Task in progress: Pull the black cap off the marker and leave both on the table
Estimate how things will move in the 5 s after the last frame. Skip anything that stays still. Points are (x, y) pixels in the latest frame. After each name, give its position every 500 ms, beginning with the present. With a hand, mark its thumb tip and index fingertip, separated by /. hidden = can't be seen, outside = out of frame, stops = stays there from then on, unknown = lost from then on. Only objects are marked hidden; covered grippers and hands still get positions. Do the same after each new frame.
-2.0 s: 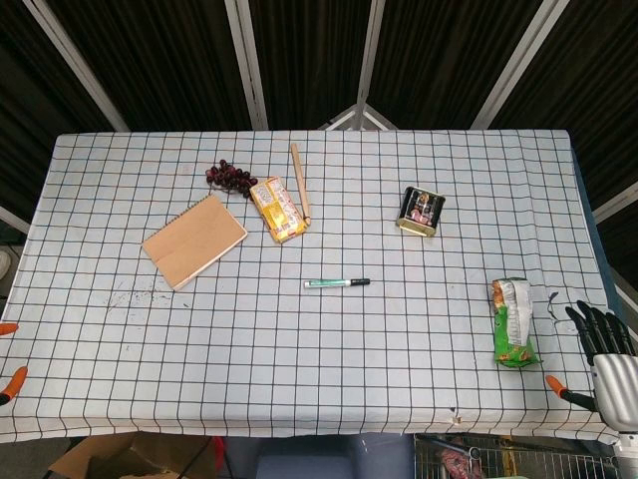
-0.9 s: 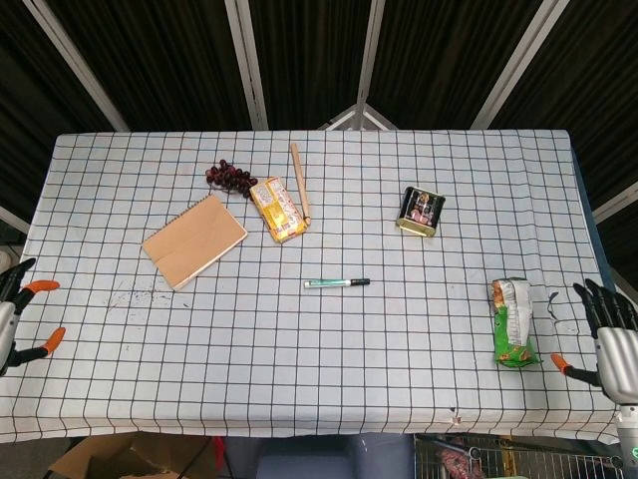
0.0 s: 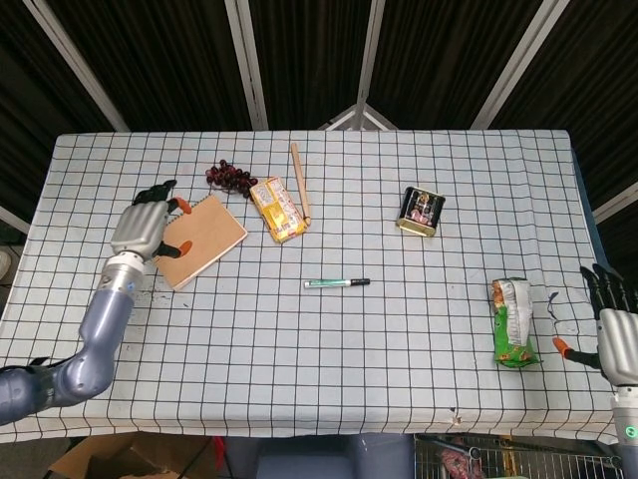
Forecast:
green and white marker: (330, 283) (330, 283) (330, 283) (330, 283) (330, 283) (330, 283) (330, 283) (331, 283) (331, 280) (327, 265) (305, 240)
black marker cap: (360, 281) (360, 281) (360, 281) (360, 281) (360, 281) (360, 281) (360, 282) (361, 282) (361, 279) (358, 263) (339, 237)
left robot hand: (190, 242)/(190, 212) (247, 238)/(247, 212) (296, 269)/(296, 242) (318, 285)/(319, 261) (329, 293)/(330, 274) (322, 291)/(322, 276) (320, 287)/(320, 277) (319, 287)/(319, 279) (319, 284)/(319, 277) (313, 270)/(312, 262) (288, 248)/(287, 238)
right robot hand: (554, 338)/(581, 267) (554, 335)/(581, 264) (556, 339)/(585, 269) (555, 344)/(583, 276) (556, 346)/(584, 279) (555, 347)/(584, 281) (553, 346)/(581, 280) (553, 348)/(582, 282) (554, 350)/(582, 284) (549, 347)/(574, 281) (522, 327)/(540, 258)

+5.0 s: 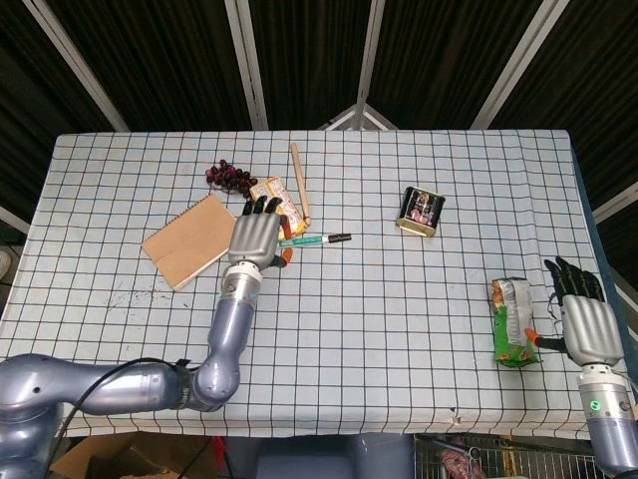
green and white marker: (306, 241) (287, 237) (300, 242) (307, 244) (305, 243) (307, 244) (307, 244) (304, 244) stops
black marker cap: (340, 237) (325, 237) (338, 242) (345, 244) (343, 243) (345, 244) (346, 245) (342, 247) (335, 242) stops
left robot hand: (289, 249)/(288, 238) (271, 244)/(270, 235) (283, 247)/(283, 238) (291, 250)/(291, 241) (289, 249)/(289, 239) (291, 250)/(291, 241) (291, 250)/(291, 241) (287, 249)/(287, 241) stops
right robot hand: (526, 329)/(545, 260) (457, 298)/(465, 227) (364, 273)/(356, 212) (327, 261)/(322, 220) (339, 252)/(338, 227) (345, 253)/(345, 236) (346, 251)/(347, 241) (346, 252)/(347, 242) (350, 253)/(353, 247) (344, 254)/(342, 229) (340, 254)/(339, 233)

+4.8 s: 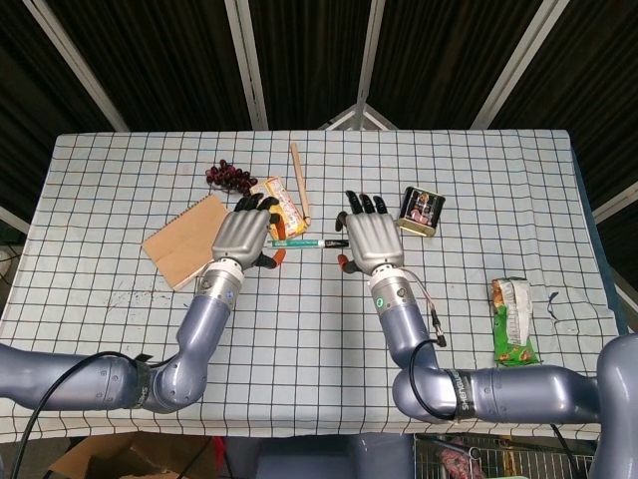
green and white marker: (299, 243) (300, 244) (302, 246) (300, 245) (297, 244) (262, 254) (250, 264) (252, 278) (251, 284) (249, 288) (248, 289)
black marker cap: (337, 243) (339, 244) (341, 246) (339, 247) (344, 244) (354, 253) (350, 263) (346, 292) (339, 310) (335, 315) (335, 315)
left robot hand: (283, 249)/(282, 239) (284, 250)/(284, 241) (286, 251)/(286, 242) (284, 250)/(284, 242) (277, 250)/(277, 241) (244, 260)/(243, 250) (235, 272)/(234, 263) (236, 279)/(238, 255) (186, 276)/(187, 237) (88, 301)/(85, 258) (33, 352)/(31, 309)
right robot hand: (340, 255)/(338, 231) (340, 252)/(340, 237) (342, 251)/(342, 242) (340, 252)/(341, 243) (345, 249)/(345, 241) (354, 258)/(356, 249) (351, 267)/(352, 259) (352, 288)/(356, 244) (370, 271)/(378, 207) (450, 279)/(472, 208) (535, 345)/(559, 270)

